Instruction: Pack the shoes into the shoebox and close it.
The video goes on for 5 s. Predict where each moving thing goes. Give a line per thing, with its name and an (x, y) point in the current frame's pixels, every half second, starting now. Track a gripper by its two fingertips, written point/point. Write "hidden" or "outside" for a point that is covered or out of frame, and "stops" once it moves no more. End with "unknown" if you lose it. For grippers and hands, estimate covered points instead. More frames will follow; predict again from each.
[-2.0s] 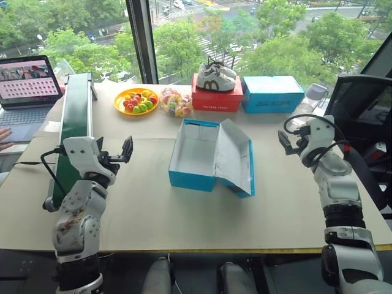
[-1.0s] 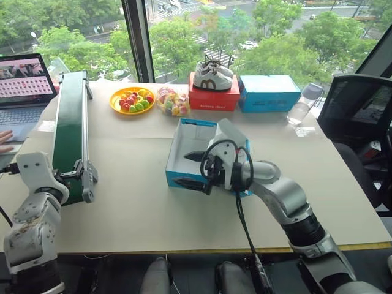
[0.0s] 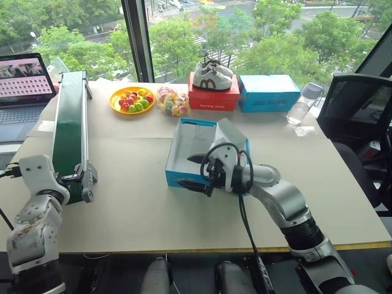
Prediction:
red sneaker: hidden hidden (71, 72) (70, 87) (68, 102) (65, 120) (65, 139) (64, 157) (116, 116) (170, 116) (175, 121)
left gripper: (51, 165)/(80, 164) (51, 165)/(80, 164) (52, 165)/(81, 164) (53, 164)/(82, 163) (54, 164)/(82, 163) (51, 164)/(79, 163) (50, 167)/(77, 166) (53, 167)/(77, 167) (105, 130)/(130, 125) (159, 129)/(183, 128) (165, 133)/(187, 133)
right gripper: (176, 181)/(187, 159) (178, 180)/(189, 158) (179, 180)/(190, 158) (180, 179)/(191, 157) (182, 178)/(193, 155) (183, 177)/(194, 156) (184, 176)/(196, 155) (185, 176)/(197, 154) (195, 112)/(203, 110) (187, 117)/(196, 115) (183, 109)/(192, 110)

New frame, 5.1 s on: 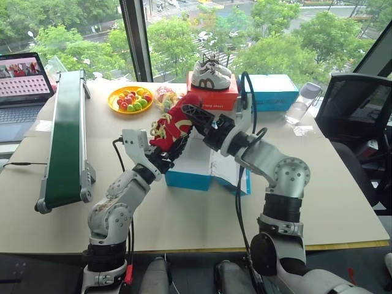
red sneaker: (176, 123) (179, 123) (184, 125) (192, 133) (204, 154) (198, 159) stops
red sneaker: hidden hidden hidden hidden hidden hidden hidden (68, 70) (67, 81) (64, 98) (63, 115)
left gripper: (166, 134)/(188, 134) (169, 134)/(191, 135) (163, 137)/(185, 145) (155, 141)/(177, 156) (148, 142)/(170, 157) (137, 138)/(161, 151) (101, 148)/(127, 155) (66, 158)/(93, 159) (60, 161)/(87, 160) (58, 160)/(86, 159) (54, 158)/(83, 157)
right gripper: (182, 107)/(191, 108) (181, 119)/(191, 117) (188, 124)/(197, 119) (197, 132)/(205, 125) (205, 151)/(213, 145) (197, 135)/(205, 130) (182, 156)/(193, 143) (168, 178)/(180, 155) (165, 182)/(178, 157) stops

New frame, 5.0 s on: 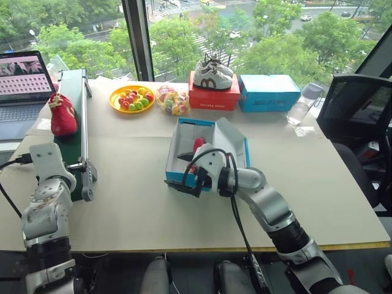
red sneaker: (198, 159) (198, 159) (198, 159) (198, 159) (198, 159) (198, 159) (198, 159) (198, 159) (196, 159) (193, 156) (191, 153)
red sneaker: (62, 116) (61, 135) (61, 150) (66, 144) (143, 121) (184, 115) (186, 116) (189, 117) (186, 136) (182, 145) (181, 141)
blue shoebox with hinged lid: (208, 157) (208, 157) (208, 157) (208, 157) (208, 157) (208, 157) (208, 157) (208, 157) (206, 156) (203, 154) (201, 152)
left gripper: (54, 158)/(83, 157) (49, 154)/(76, 153) (49, 157)/(72, 157) (54, 152)/(70, 151) (131, 130)/(144, 130) (172, 124)/(183, 125) (175, 125)/(185, 127) (159, 136)/(171, 140) (145, 145)/(157, 151) stops
right gripper: (164, 181)/(177, 157) (164, 180)/(177, 156) (166, 179)/(179, 154) (169, 175)/(181, 150) (176, 135)/(186, 125) (181, 116)/(190, 114) (183, 118)/(192, 115) (189, 120)/(198, 115) (189, 137)/(198, 130) (185, 143)/(193, 136) (182, 137)/(191, 131)

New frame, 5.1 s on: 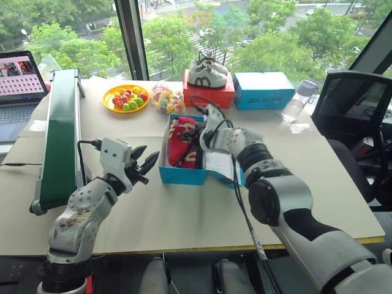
red sneaker: (190, 153) (190, 153) (190, 153) (189, 153) (187, 153) (186, 153) (185, 154) (183, 155) (187, 154) (192, 153) (191, 153)
red sneaker: (181, 141) (180, 134) (180, 134) (178, 135) (175, 137) (175, 138) (174, 138) (170, 139) (176, 140) stops
left gripper: (147, 146)/(159, 151) (149, 142)/(161, 148) (149, 145)/(161, 151) (147, 147)/(159, 153) (144, 148)/(156, 154) (141, 151)/(154, 157) (139, 153)/(153, 159) (150, 149)/(164, 154) (162, 147)/(176, 152) (158, 150)/(171, 156) (146, 154)/(156, 162)
right gripper: (182, 136)/(190, 130) (182, 119)/(189, 115) (181, 117)/(189, 114) (179, 118)/(186, 113) (177, 120)/(182, 113) (178, 129)/(181, 118) (181, 146)/(181, 129) (178, 148)/(177, 135) (191, 109)/(197, 102) (210, 105)/(219, 101) (225, 144)/(233, 139)

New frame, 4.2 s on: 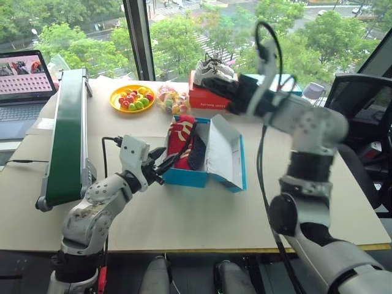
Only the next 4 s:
blue shoebox with hinged lid: (205, 153) (206, 151) (208, 150) (204, 149) (196, 146) (187, 144) (186, 145) (188, 147) (190, 148)
left gripper: (166, 148)/(179, 153) (153, 152)/(165, 158) (140, 156)/(150, 164) (137, 158)/(146, 167) (138, 159)/(148, 168) (139, 161)/(149, 169) (135, 161)/(146, 168) (130, 158)/(143, 163) (125, 154)/(139, 158)
right gripper: (201, 82)/(211, 78) (216, 121)/(225, 116) (230, 159)/(238, 154) (225, 161)/(233, 157) (194, 134)/(202, 130) (162, 107)/(170, 103) (172, 107)/(180, 104) (188, 109)/(196, 106) (203, 111)/(212, 109)

